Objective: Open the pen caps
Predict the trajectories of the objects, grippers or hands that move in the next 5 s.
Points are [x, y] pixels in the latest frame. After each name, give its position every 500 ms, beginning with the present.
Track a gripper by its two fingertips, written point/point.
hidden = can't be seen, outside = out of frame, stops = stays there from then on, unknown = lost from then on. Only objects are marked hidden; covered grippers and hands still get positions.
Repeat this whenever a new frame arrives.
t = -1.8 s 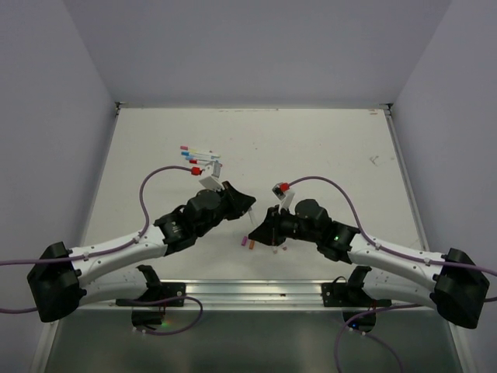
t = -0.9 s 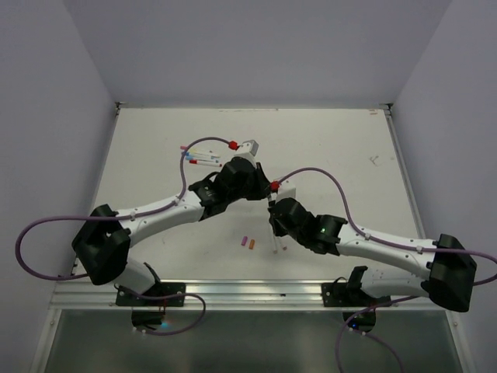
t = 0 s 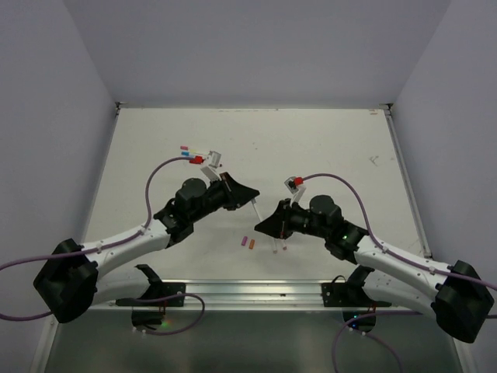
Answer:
white pen with grey tip: [259, 216] [253, 209] [271, 228] [287, 229] [292, 230] [291, 233] stops
grey pen cap: [253, 200] [244, 196] [210, 178] [217, 202] [227, 230] [236, 237] [239, 238] stops
robot's left gripper: [255, 190]/[256, 190] [242, 186]/[243, 185] [202, 160]/[203, 159] [222, 201]/[223, 201] [226, 228]/[227, 228] [239, 229]/[241, 229] [242, 231]/[244, 231] [241, 232]/[246, 233] [229, 232]/[241, 232] [207, 189]/[224, 182] [194, 173]/[210, 163]
robot's right gripper: [256, 227]/[258, 226] [254, 220]/[256, 219] [269, 243]/[271, 242] [289, 236]/[291, 236] [290, 238]/[293, 238] [289, 239]/[292, 239] [289, 239]/[292, 238] [287, 240]/[294, 239] [286, 238]/[294, 237] [277, 221]/[300, 218] [282, 223]/[305, 219]

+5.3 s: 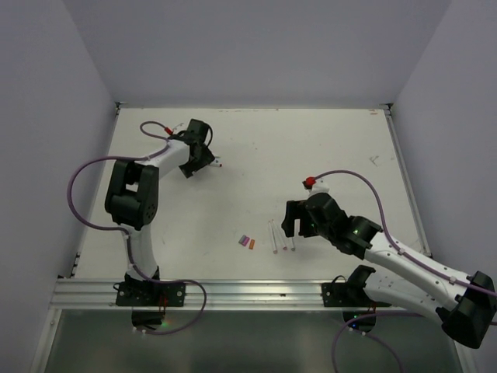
white pen with red tip: [206, 163] [206, 163] [206, 163] [206, 163] [206, 163] [204, 165] [202, 167] [198, 180] [228, 203] [238, 206] [245, 212]
robot's left gripper: [193, 174]/[207, 164] [192, 172]/[206, 162] [194, 168]/[207, 159] [192, 169]/[205, 160] [194, 169]/[205, 161] [192, 173]/[202, 165] [191, 172]/[199, 166] [195, 178]/[195, 178] [230, 199]/[230, 199] [239, 196]/[239, 196] [245, 201]/[245, 201]
robot's right gripper: [283, 224]/[306, 221] [283, 225]/[306, 221] [283, 226]/[306, 222] [283, 225]/[306, 222] [282, 224]/[305, 221] [283, 227]/[306, 224] [283, 226]/[306, 223] [283, 226]/[305, 223] [256, 233]/[274, 227] [240, 225]/[252, 220] [237, 223]/[244, 220]

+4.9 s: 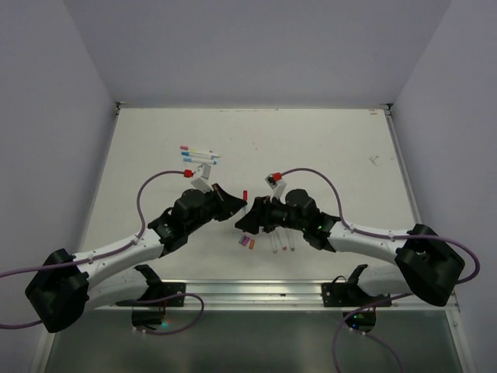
white pen with red tip: [245, 211] [247, 212] [248, 217] [248, 218] [253, 220] [258, 221] [264, 223] [267, 225] hidden hidden hidden
red pen cap: [245, 195] [245, 196] [246, 201] [246, 204] [246, 203] [247, 202] [244, 194] [236, 203] [231, 230] [235, 237] [237, 237]
robot's left gripper: [245, 201]/[245, 201] [244, 203]/[246, 202] [242, 198]/[248, 196] [246, 199]/[247, 198] [249, 194]/[250, 193] [253, 198]/[255, 198] [236, 189]/[237, 189] [229, 214]/[231, 214] [230, 225]/[232, 225] [236, 233]/[238, 233] [238, 235]/[239, 235]
robot's right gripper: [236, 224]/[247, 220] [239, 222]/[241, 222] [240, 225]/[242, 224] [240, 228]/[242, 227] [248, 222]/[251, 221] [257, 226]/[260, 225] [255, 238]/[257, 237] [286, 230]/[289, 230] [303, 237]/[306, 237] [302, 239]/[305, 239] [294, 236]/[298, 236]

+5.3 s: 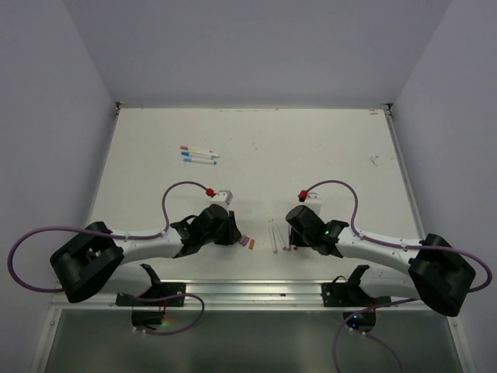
white pen with light blue tip: [200, 162] hidden hidden [200, 162] [200, 161] [200, 160] [199, 160] [199, 159] [197, 165] [197, 174] [201, 189]
light blue pen cap: [187, 160] hidden hidden hidden hidden hidden hidden hidden hidden hidden [200, 176]
robot's left gripper: [235, 234]/[240, 235] [230, 231]/[238, 231] [212, 187]/[224, 183] [195, 167]/[204, 161] [194, 165]/[201, 160] [194, 162]/[201, 157] [194, 163]/[201, 157] [196, 162]/[200, 158] [196, 166]/[199, 163] [197, 176]/[197, 176] [207, 189]/[207, 189]
robot's right gripper: [291, 236]/[298, 236] [291, 236]/[298, 236] [290, 230]/[304, 230] [288, 223]/[302, 223] [286, 222]/[301, 221] [285, 222]/[300, 221] [285, 221]/[299, 220] [285, 219]/[300, 218] [286, 219]/[301, 218] [287, 219]/[301, 219] [273, 224]/[286, 222]

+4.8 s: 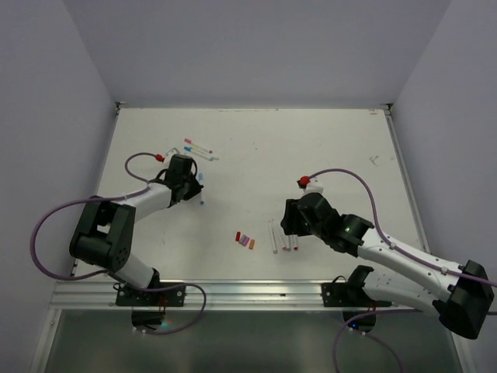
white pen with light blue tip: [201, 189] [201, 190] [201, 190] [201, 189] [214, 179] [233, 190] [241, 197] [243, 201] [248, 205] [247, 211] [243, 214]
light blue pen cap: [200, 176] hidden hidden hidden [219, 160] [234, 174] [241, 179] [242, 184] [247, 188] [245, 194] [241, 197]
robot's left gripper: [199, 189]/[199, 189] [201, 189]/[206, 187] [198, 183]/[204, 182] [199, 182]/[201, 181] [208, 179]/[208, 179] [237, 187]/[237, 187] [241, 183]/[241, 183] [242, 190]/[242, 190] [244, 187]/[247, 186] stops
robot's right gripper: [282, 223]/[296, 221] [268, 223]/[281, 220] [271, 221]/[284, 218] [273, 224]/[286, 221] [264, 227]/[282, 222] [238, 222]/[249, 215] [233, 219]/[243, 214] [235, 214]/[236, 213] [241, 217]/[242, 217] [240, 225]/[242, 224] [235, 226]/[236, 225]

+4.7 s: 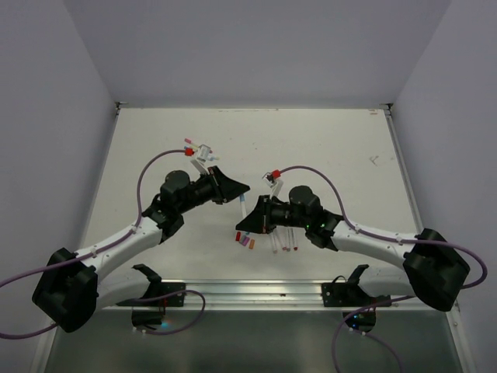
white pen with light blue tip: [245, 214] [242, 214] [243, 214] [244, 213] [246, 213] [248, 213] [248, 216] [248, 215] [248, 213] [259, 210] [289, 208]
robot's left gripper: [246, 187]/[248, 187] [246, 188]/[247, 188] [246, 191]/[248, 191] [242, 187]/[244, 187] [243, 192]/[245, 191] [238, 189]/[249, 188] [240, 194]/[248, 194] [242, 197]/[247, 194] [244, 195]/[244, 195] [237, 180]/[237, 180] [228, 203]/[228, 203]
robot's right gripper: [237, 227]/[238, 226] [234, 227]/[235, 227] [232, 226]/[234, 226] [240, 220]/[243, 219] [247, 221]/[250, 220] [246, 224]/[249, 223] [247, 224]/[249, 223] [244, 223]/[246, 222] [244, 223]/[246, 222] [255, 221]/[258, 220] [295, 219]/[298, 219]

